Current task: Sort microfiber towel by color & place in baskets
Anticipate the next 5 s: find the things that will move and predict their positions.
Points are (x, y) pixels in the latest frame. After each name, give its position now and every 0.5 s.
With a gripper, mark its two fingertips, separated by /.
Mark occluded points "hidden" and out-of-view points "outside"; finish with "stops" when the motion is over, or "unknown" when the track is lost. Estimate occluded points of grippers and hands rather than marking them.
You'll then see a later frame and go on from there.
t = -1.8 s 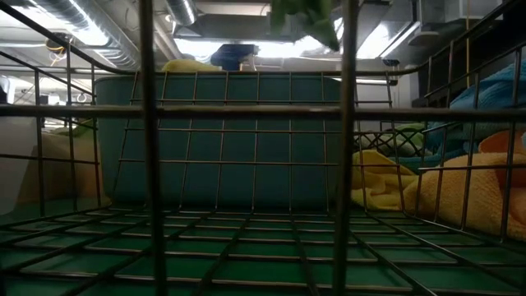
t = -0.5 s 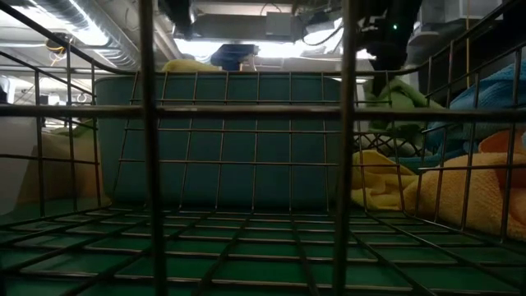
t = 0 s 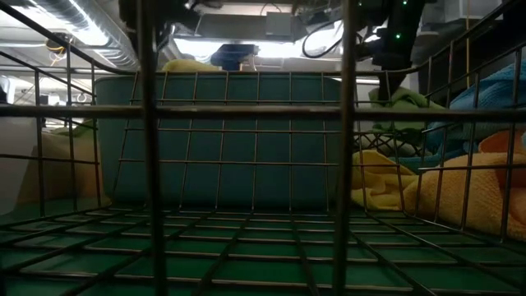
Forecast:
green towel: (403, 113) (403, 115) (403, 115) (400, 119) (398, 123) stops
light green towel: (90, 133) (90, 133) (90, 133) (90, 133) (100, 114) (137, 76) (188, 48) (240, 34) (268, 30) (289, 31) (317, 35)
left gripper: (136, 66)/(163, 64) (95, 103)/(131, 103) (90, 127)/(121, 127) (94, 129)/(112, 129) (118, 90)/(127, 90) (148, 43)/(156, 43) outside outside outside outside outside
right gripper: (381, 100)/(387, 100) (381, 102)/(387, 102) (381, 102)/(387, 102) (376, 89)/(387, 87) (370, 71)/(382, 70) (367, 66)/(375, 68) outside outside outside outside outside

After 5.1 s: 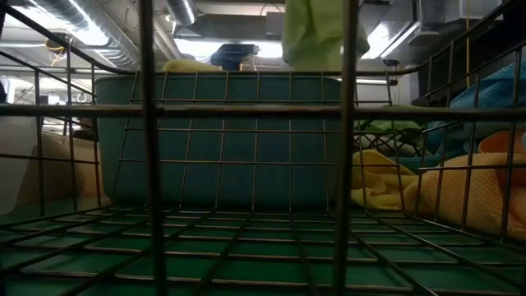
green towel: (398, 123) (398, 127) (399, 131) (400, 134) stops
light green towel: (322, 36) (347, 66) (373, 96) (393, 120) stops
metal wire basket: (256, 164) (256, 164) (256, 164) (256, 164) (256, 164) (256, 164) (256, 164) (256, 164) (256, 164) (256, 164) (270, 165)
left gripper: outside outside outside outside outside (191, 31)/(209, 35) (184, 49)/(205, 50) (175, 71)/(200, 70) (168, 91)/(195, 89) (168, 103)/(193, 100) (172, 106)/(189, 103)
right gripper: outside outside outside (378, 110)/(389, 110) (380, 111)/(394, 110) (382, 111)/(398, 110) (382, 107)/(397, 107) (381, 102)/(395, 103) stops

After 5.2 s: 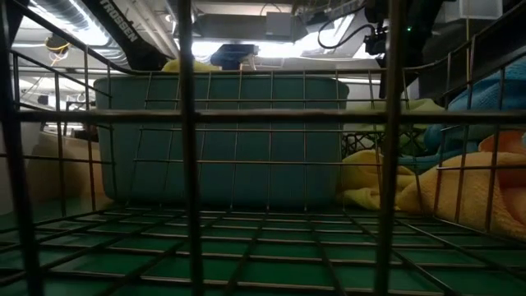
blue towel: hidden hidden hidden (141, 41) (81, 32) (58, 53) (59, 93) (59, 119) stops
left gripper: (175, 107)/(186, 104) (173, 97)/(180, 95) (164, 66)/(172, 64) outside outside outside outside (32, 67)/(70, 70) (53, 74)/(72, 71) (95, 76)/(109, 75) (82, 102)/(95, 102)

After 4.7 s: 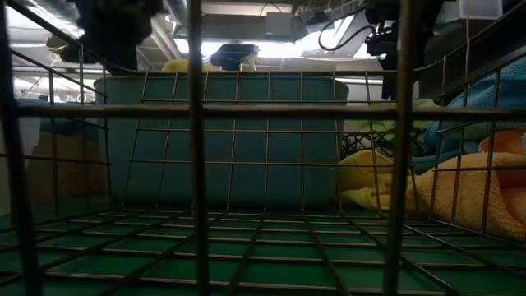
blue towel: (59, 120) (61, 122) (65, 126) stops
orange towel: hidden hidden hidden hidden hidden hidden hidden hidden hidden (171, 66) (243, 36)
left gripper: (115, 78)/(128, 78) (61, 118)/(73, 118) (49, 120)/(60, 120) (81, 114)/(96, 114) (123, 107)/(141, 107) (138, 105)/(157, 104) (154, 104)/(173, 102) (164, 100)/(179, 98) (165, 82)/(173, 80) (163, 45)/(170, 43) outside
right gripper: (383, 99)/(394, 99) (383, 99)/(394, 99) (383, 99)/(394, 99) (383, 99)/(394, 99) (383, 99)/(394, 99) (391, 82)/(403, 82) (399, 65)/(412, 65) (404, 54)/(417, 54) stops

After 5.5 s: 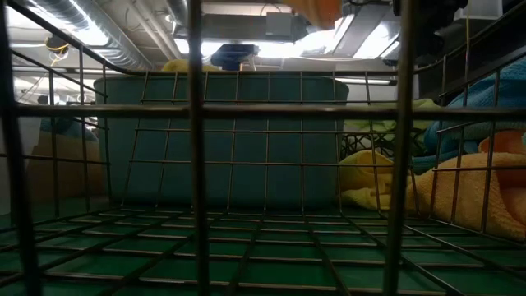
orange towel: (316, 7) (235, 125) (258, 144) (297, 157) (337, 164) stops
orange towel with mesh side: (475, 187) (475, 187) (475, 187) hidden hidden hidden hidden hidden hidden (419, 37) (317, 32)
left gripper: outside outside outside outside (210, 9)/(238, 0) outside outside outside outside outside (170, 20)/(200, 23)
right gripper: (404, 54)/(417, 54) (406, 51)/(419, 51) (407, 51)/(420, 51) outside outside outside outside (468, 135)/(486, 135) (464, 95)/(474, 95) outside outside

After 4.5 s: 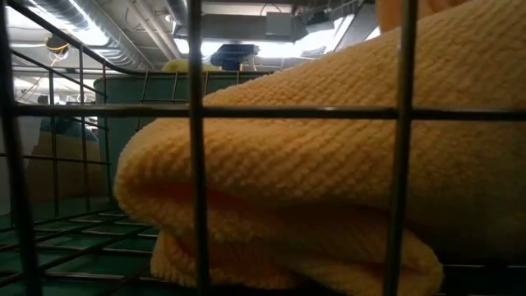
orange towel: (337, 164) (337, 164) (337, 166) (337, 175) (337, 177) (337, 178) stops
orange towel with mesh side: (419, 37) (317, 32) (276, 21) (213, 55) (212, 61) (210, 67) (210, 70) (206, 73) (188, 88) (181, 95) (181, 95)
left gripper: outside (170, 20)/(200, 23) (168, 54)/(193, 58) outside outside outside outside outside outside outside outside

